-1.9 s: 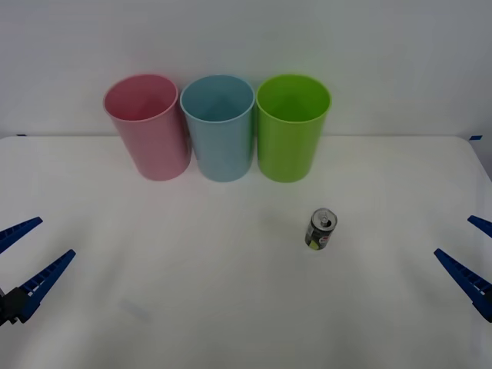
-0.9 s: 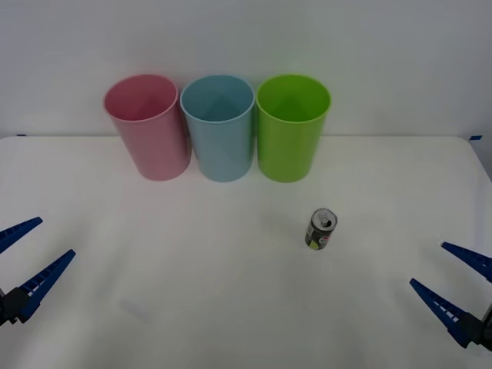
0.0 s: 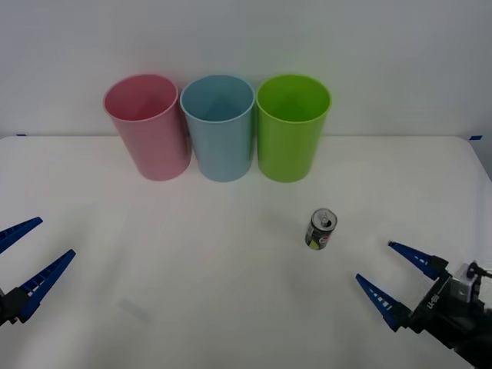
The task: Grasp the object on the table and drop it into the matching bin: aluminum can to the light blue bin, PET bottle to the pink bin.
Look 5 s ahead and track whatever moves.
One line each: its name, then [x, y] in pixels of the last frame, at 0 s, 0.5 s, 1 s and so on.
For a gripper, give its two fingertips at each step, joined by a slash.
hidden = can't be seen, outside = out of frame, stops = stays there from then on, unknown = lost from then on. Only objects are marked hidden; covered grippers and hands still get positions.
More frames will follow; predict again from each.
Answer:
black aluminum soda can: [321, 229] [321, 229] [321, 229] [321, 229] [321, 229] [321, 229] [320, 229] [314, 224] [314, 209] [315, 179] [315, 147]
robot's right gripper: [361, 275]/[391, 245] [335, 263]/[367, 233] [320, 252]/[353, 226] [309, 240]/[343, 216] [299, 234]/[332, 211] [290, 230]/[323, 207] [298, 224]/[315, 212] [303, 219]/[306, 217] [302, 205]/[304, 203] [300, 171]/[303, 169] [298, 138]/[301, 136]

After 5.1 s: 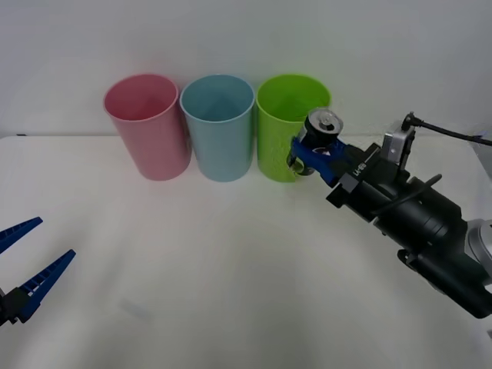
black aluminum soda can: [315, 142] [282, 110] [248, 77] [217, 51] [207, 51] [207, 51] hidden hidden hidden hidden hidden
robot's right gripper: [297, 133]/[300, 131] [270, 87]/[273, 86] [234, 57]/[237, 56] [208, 44]/[211, 43] [195, 44]/[198, 43] [189, 46]/[209, 42] [185, 55]/[231, 42] [210, 83]/[253, 61] [259, 134]/[300, 106] [308, 181]/[348, 150] [355, 232]/[393, 196]

